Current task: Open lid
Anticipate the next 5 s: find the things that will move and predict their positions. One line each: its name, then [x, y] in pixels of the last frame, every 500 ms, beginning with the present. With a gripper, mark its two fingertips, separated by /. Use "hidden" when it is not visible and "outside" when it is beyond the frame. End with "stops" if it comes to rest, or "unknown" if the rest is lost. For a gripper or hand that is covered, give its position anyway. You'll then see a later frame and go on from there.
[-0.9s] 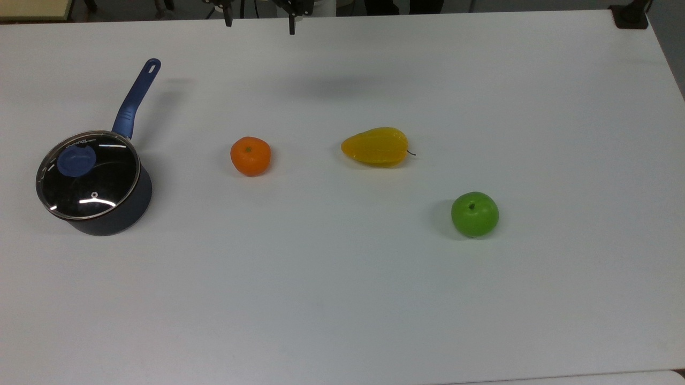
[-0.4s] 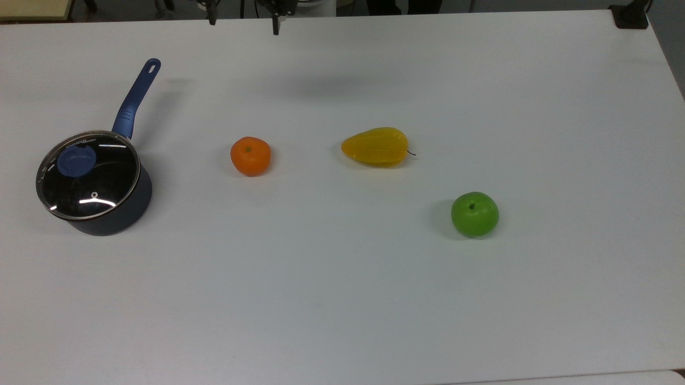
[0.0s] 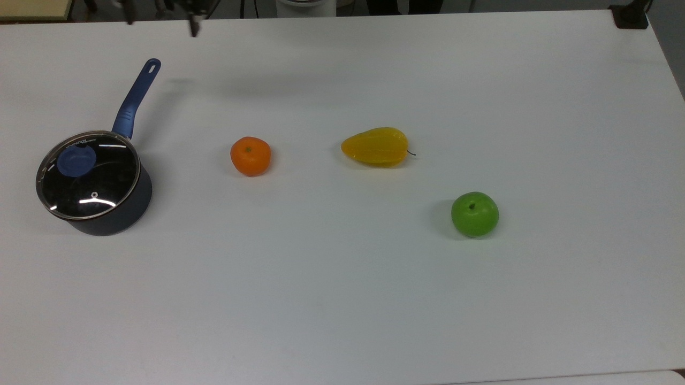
glass lid with blue knob: [88, 175] [88, 175] [88, 175] [88, 175] [88, 175] [88, 175] [85, 175] [103, 178] [198, 191] [294, 205] [324, 215]
gripper: [134, 22]/[192, 32] [43, 61]/[97, 73] [47, 127]/[96, 140] [47, 148]/[95, 162] [58, 156]/[106, 169] [55, 163]/[99, 176] [59, 167]/[93, 177] [61, 163]/[97, 172] [164, 180]/[203, 189] [290, 195]/[325, 201] [306, 211]/[340, 216]

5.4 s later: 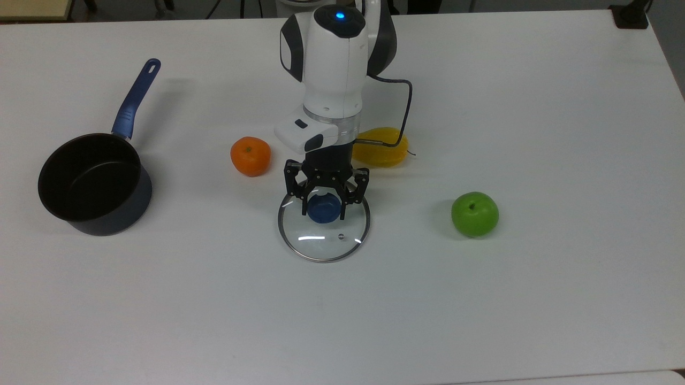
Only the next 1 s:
gripper: [307, 216]/[342, 220] [299, 210]/[350, 216] [277, 144]/[331, 153]

